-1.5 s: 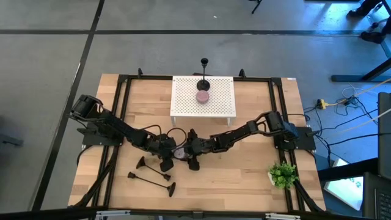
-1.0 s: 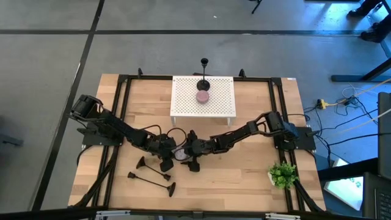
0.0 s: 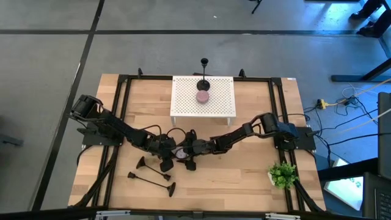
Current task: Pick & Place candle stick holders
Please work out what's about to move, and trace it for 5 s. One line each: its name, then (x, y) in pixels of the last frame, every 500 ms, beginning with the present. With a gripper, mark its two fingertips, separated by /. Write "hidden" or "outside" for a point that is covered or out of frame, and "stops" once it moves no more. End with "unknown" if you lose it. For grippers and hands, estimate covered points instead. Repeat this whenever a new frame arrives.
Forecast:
lavender round candle: (181, 153) (181, 151) (181, 150) (188, 155) (195, 153) (208, 146) (217, 136) (221, 124) (225, 109) (229, 95) (228, 89)
robot's left gripper: (175, 157)/(175, 157) (175, 157)/(175, 157) (175, 157)/(175, 157) (174, 158)/(174, 158) (174, 158)/(174, 158) (174, 158)/(174, 158) (175, 158)/(175, 158) (175, 158)/(175, 158) (175, 159)/(175, 159) (176, 159)/(176, 159) (181, 164)/(181, 164)
robot's right gripper: (177, 160)/(177, 145) (177, 158)/(177, 145) (177, 159)/(178, 149) (184, 162)/(184, 151) (190, 161)/(190, 149) (203, 150)/(205, 137) (213, 139)/(218, 127) (215, 128)/(221, 117) (220, 112)/(225, 101) (221, 101)/(223, 91) (222, 95)/(223, 84)

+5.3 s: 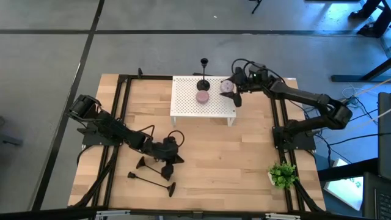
robot's right gripper: (220, 93)/(221, 83) (221, 89)/(222, 79) (219, 88)/(220, 79) (219, 87)/(221, 77) (218, 89)/(220, 79) (218, 89)/(220, 79) (218, 89)/(220, 79) (218, 90)/(220, 78) (221, 89)/(224, 76) (223, 84)/(227, 71) (224, 82)/(229, 68)

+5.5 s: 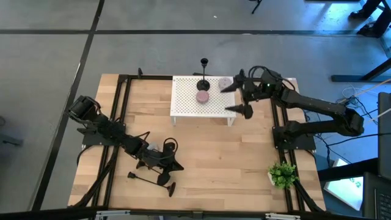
robot's left gripper: (183, 169)/(183, 169) (184, 177)/(184, 177) (186, 175)/(186, 175) (188, 173)/(188, 173) (189, 170)/(189, 170) (184, 181)/(184, 181) (177, 187)/(177, 187) (171, 190)/(171, 191) (160, 191)/(160, 191) (156, 184)/(156, 184) (153, 179)/(153, 179)
robot's right gripper: (225, 108)/(221, 92) (228, 137)/(218, 121) (227, 157)/(219, 138) (233, 170)/(227, 149) (229, 179)/(222, 158) (220, 187)/(212, 167) (218, 183)/(208, 164) (212, 178)/(202, 160) (210, 174)/(200, 157) (212, 177)/(202, 160) (213, 177)/(204, 161)

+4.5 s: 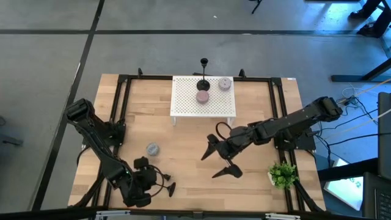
short black candlestick holder: (153, 169) (153, 169) (153, 169) (153, 169) (153, 169) (153, 169) (153, 168) (158, 167) (167, 166) (171, 165) (173, 165)
tall black candlestick holder: (153, 183) (153, 183) (153, 183) (153, 183) (153, 183) (153, 184) (153, 184) (151, 192) (150, 195) (150, 192) (151, 188)
robot's left gripper: (156, 184)/(156, 184) (153, 179)/(153, 179) (150, 169)/(150, 169) (149, 170)/(149, 171) (153, 169)/(153, 172) (153, 168)/(152, 172) (152, 170)/(152, 172) (156, 168)/(156, 168) (167, 165)/(167, 165) (173, 164)/(173, 165) (175, 163)/(175, 164)

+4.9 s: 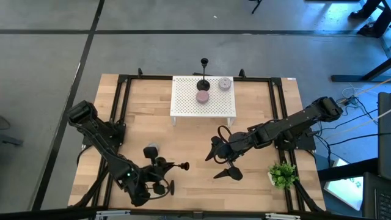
short black candlestick holder: (172, 164) (176, 169) (188, 181) (191, 178) (183, 163) (188, 154) (191, 152) (194, 150) (196, 149) stops
robot's left gripper: (174, 163)/(174, 164) (179, 169)/(179, 169) (191, 181)/(191, 181) (195, 179)/(195, 179) (184, 163)/(183, 163) (193, 153)/(193, 153) (196, 151)/(196, 152) (198, 151)/(198, 151) (202, 150)/(201, 150) stops
robot's right gripper: (214, 177)/(206, 161) (214, 177)/(206, 161) (214, 177)/(206, 161) (214, 177)/(206, 161) (208, 177)/(201, 157) (197, 146)/(199, 127) (201, 161)/(197, 140) (201, 161)/(197, 141) (201, 160)/(197, 140) (194, 156)/(192, 137) (194, 157)/(192, 138)

